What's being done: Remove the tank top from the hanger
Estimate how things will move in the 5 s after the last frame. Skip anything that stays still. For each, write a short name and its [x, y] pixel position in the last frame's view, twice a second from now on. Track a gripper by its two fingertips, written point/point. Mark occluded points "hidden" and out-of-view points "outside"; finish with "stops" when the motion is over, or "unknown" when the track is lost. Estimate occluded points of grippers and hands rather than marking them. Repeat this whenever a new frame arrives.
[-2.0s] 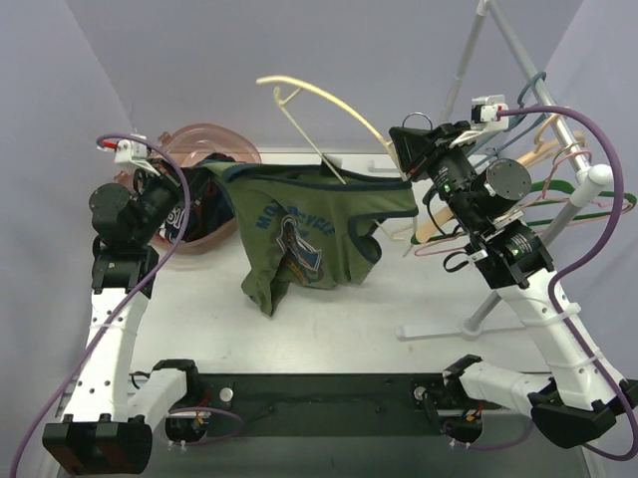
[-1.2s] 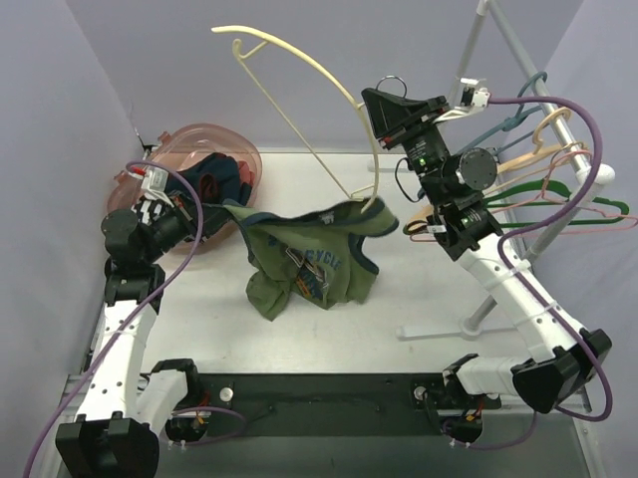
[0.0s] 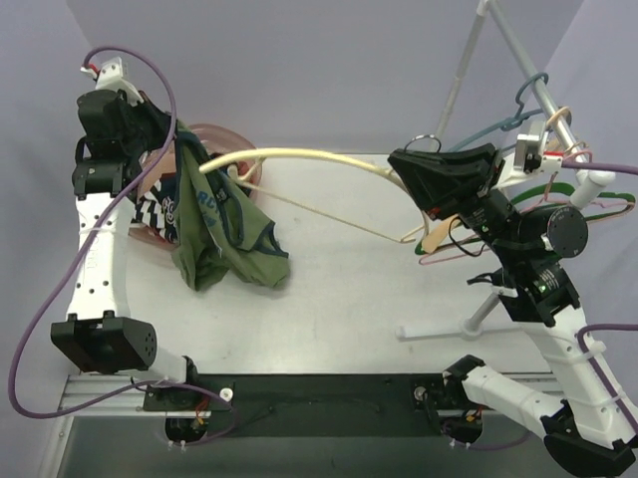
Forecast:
green tank top: [223, 223] [231, 239] [232, 234] [230, 225] [231, 221] [237, 227] [205, 188] [169, 157] [177, 186] [182, 188] [185, 189]
cream hanger with metal hook: [321, 189] [319, 217] [321, 224] [325, 228] [327, 231] [327, 229] [319, 223] [313, 218] [311, 222] [311, 232] [309, 236]
left gripper: [180, 129]/[178, 136] [214, 165]/[204, 175] [238, 198]/[223, 208] [267, 229]/[256, 248] [277, 234]/[269, 254] [255, 193]/[248, 202] [208, 130]/[202, 137] [182, 105]/[175, 112] [204, 172]/[191, 178] [207, 173]/[195, 186] [206, 148]/[211, 180]
right gripper: [391, 153]/[389, 161] [380, 177]/[377, 185] [381, 186]/[378, 194] [390, 192]/[387, 200] [395, 195]/[392, 203] [392, 193]/[389, 201] [379, 186]/[375, 194] [367, 180]/[364, 188] [361, 184]/[358, 192] [352, 193]/[350, 200] [334, 195]/[332, 202]

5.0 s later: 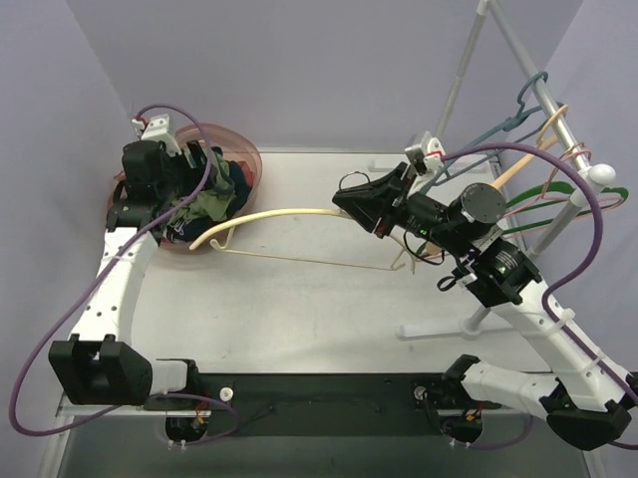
cream hanger with metal hook: [309, 235] [317, 249] [319, 234] [319, 237] [319, 239] [319, 237] [321, 233] [318, 213] [350, 174] [396, 128] [441, 93]
left gripper: [205, 147]/[210, 179] [215, 169]/[240, 193] [250, 217]/[257, 245] [255, 228]/[257, 241] [255, 231]/[257, 244] [255, 232]/[257, 245] [254, 231]/[257, 240] [248, 220]/[252, 228] [284, 182]/[287, 189] [335, 133]/[338, 142] [384, 98]/[387, 106]
right gripper: [335, 194]/[333, 201] [314, 207]/[312, 214] [310, 194]/[308, 201] [312, 196]/[310, 203] [312, 199]/[310, 206] [314, 197]/[312, 204] [316, 193]/[314, 200] [335, 174]/[319, 208] [338, 209]/[324, 253] [336, 263]/[328, 311] [334, 304]/[331, 356]

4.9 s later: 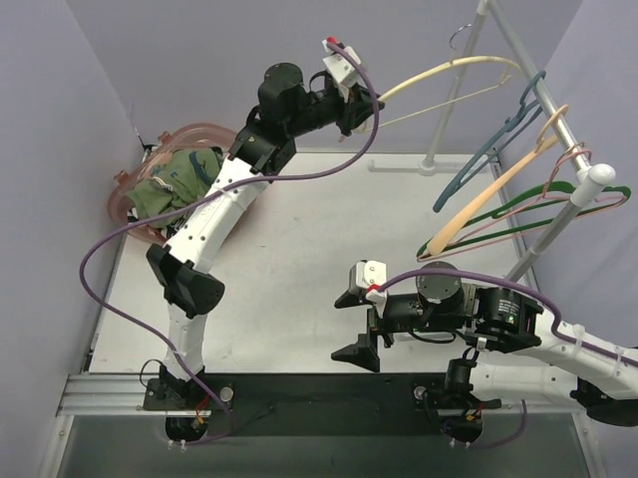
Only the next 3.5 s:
cream hanger with metal hook: [439, 92] [463, 101] [478, 96] [489, 102] [492, 116] stops
left gripper: [382, 97]/[385, 106] [407, 106]/[410, 115] [422, 103]/[425, 113] [432, 109]/[436, 119] [415, 125]/[425, 137] [342, 152]/[363, 171] [264, 191]/[292, 223] [240, 221]/[269, 256]
right gripper: [334, 304]/[331, 356] [336, 310]/[334, 362] [337, 313]/[335, 366] [338, 314]/[336, 366] [343, 308]/[336, 358] [357, 285]/[335, 325] [373, 253]/[339, 275] [373, 243]/[344, 252]

